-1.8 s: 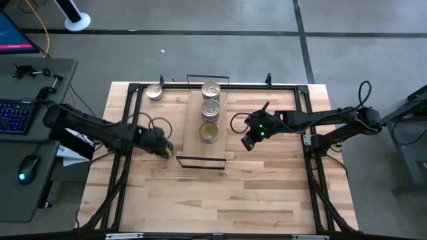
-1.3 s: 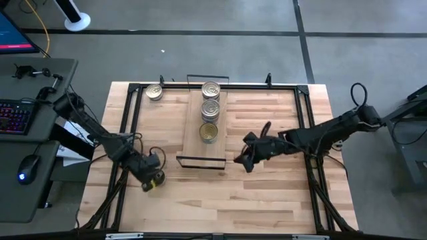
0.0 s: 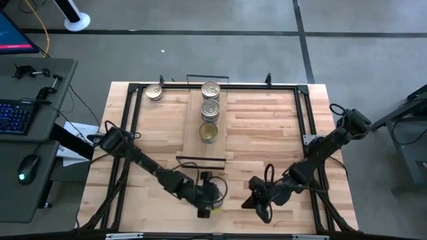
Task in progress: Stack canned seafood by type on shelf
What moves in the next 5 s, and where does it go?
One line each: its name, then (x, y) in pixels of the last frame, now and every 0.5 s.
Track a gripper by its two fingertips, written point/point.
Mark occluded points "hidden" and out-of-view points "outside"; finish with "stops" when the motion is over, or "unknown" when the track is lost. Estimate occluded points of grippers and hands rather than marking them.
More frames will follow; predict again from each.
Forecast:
robot's left gripper: (218, 198)/(218, 198) (205, 201)/(205, 201) (204, 199)/(204, 199) (204, 199)/(204, 199) (204, 200)/(204, 200) (204, 200)/(204, 200) (204, 200)/(204, 200) (204, 199)/(204, 199) (205, 200)/(205, 200) stops
robot's right gripper: (242, 207)/(242, 207) (235, 210)/(235, 210) (232, 207)/(232, 207) (233, 206)/(233, 206) (235, 205)/(235, 205) (235, 205)/(235, 205) (234, 206)/(234, 206) (234, 205)/(234, 205) (233, 202)/(233, 202) (234, 204)/(234, 204) (226, 203)/(226, 203)

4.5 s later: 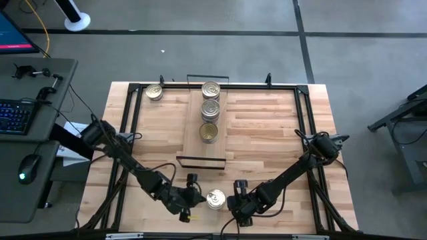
robot's right gripper: (234, 204)/(234, 204) (226, 203)/(226, 203) (226, 202)/(226, 202) (225, 202)/(225, 202) (224, 202)/(224, 202) (217, 205)/(217, 205) (213, 203)/(213, 203) (211, 203)/(211, 203) (229, 202)/(229, 202) (235, 208)/(235, 208) (226, 203)/(226, 203)

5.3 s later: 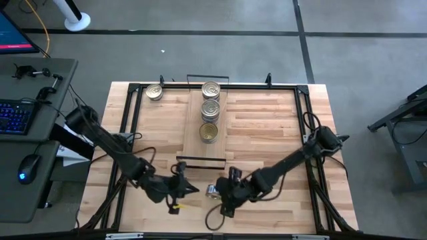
silver can with blue label: (213, 192) (216, 191) (216, 191) (222, 192) (237, 195) (251, 198) (248, 175) (233, 134) (218, 94) (211, 86) (207, 85)
robot's left gripper: (199, 191)/(199, 191) (189, 195)/(189, 195) (188, 195)/(188, 195) (178, 201)/(178, 201) (166, 172)/(166, 172) (173, 165)/(173, 165) (167, 160)/(167, 160) (171, 133)/(171, 133) (186, 122)/(186, 122) (189, 120)/(189, 120) (187, 118)/(187, 118)
robot's right gripper: (219, 195)/(220, 192) (218, 199)/(221, 183) (218, 200)/(221, 184) (218, 197)/(220, 185) (224, 206)/(225, 198) (257, 208)/(259, 200) (248, 162)/(254, 160) (236, 106)/(240, 105) (219, 85)/(222, 87) (215, 81)/(219, 84) (208, 84)/(212, 87)

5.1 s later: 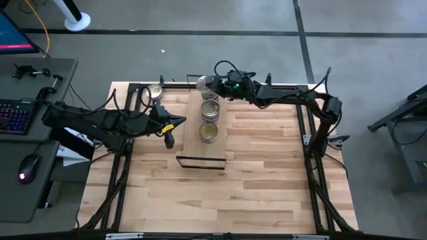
silver can with blue label: (206, 85) (206, 85) (206, 85) (207, 85) (208, 85) (208, 85) (210, 86) (212, 86) (215, 86) stops
robot's right gripper: (206, 85)/(210, 88) (206, 86)/(210, 89) (206, 86)/(210, 88) (206, 86)/(210, 89) (207, 85)/(212, 89) (205, 85)/(212, 90) (207, 84)/(214, 88) (211, 83)/(220, 88) stops

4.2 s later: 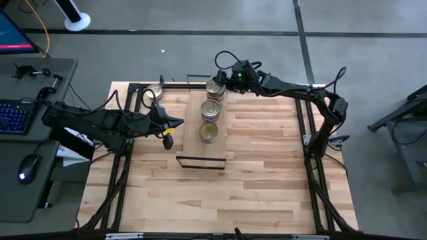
robot's left gripper: (184, 121)/(184, 121) (184, 121)/(184, 121) (184, 120)/(184, 120) (181, 118)/(181, 118) (171, 91)/(171, 91) (160, 92)/(160, 92) (152, 90)/(152, 90) (154, 94)/(154, 94) (166, 106)/(166, 106) (158, 134)/(158, 134) (154, 168)/(154, 168)
robot's right gripper: (213, 79)/(222, 84) (212, 81)/(221, 86) (213, 79)/(223, 84) (220, 73)/(230, 77) (240, 85)/(252, 83) (260, 112)/(272, 107) (263, 112)/(263, 111) (260, 110)/(260, 110) (259, 110)/(259, 110) (253, 113)/(253, 113) (245, 132)/(245, 132)

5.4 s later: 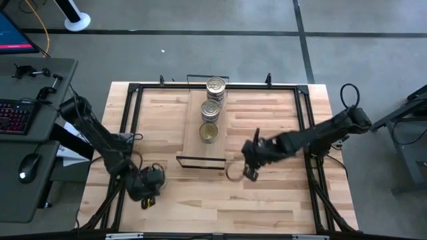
silver pull-tab can: (157, 179) (157, 179) (157, 179) (173, 186) (190, 193) (204, 199) stops
robot's left gripper: (159, 194)/(159, 194) (160, 178)/(160, 178) (157, 181)/(157, 181) (168, 186)/(168, 186) (203, 202)/(203, 202) (195, 208)/(195, 208) (196, 201)/(196, 201) (197, 201)/(197, 201) (198, 199)/(198, 199) (198, 196)/(198, 196) (198, 196)/(198, 196)
robot's right gripper: (246, 162)/(246, 162) (248, 187)/(248, 187) (249, 197)/(249, 197) (255, 204)/(255, 204) (258, 211)/(258, 211) (229, 215)/(229, 215) (221, 200)/(221, 200) (218, 200)/(218, 200) (216, 198)/(216, 198) (214, 195)/(214, 195) (213, 195)/(213, 195)

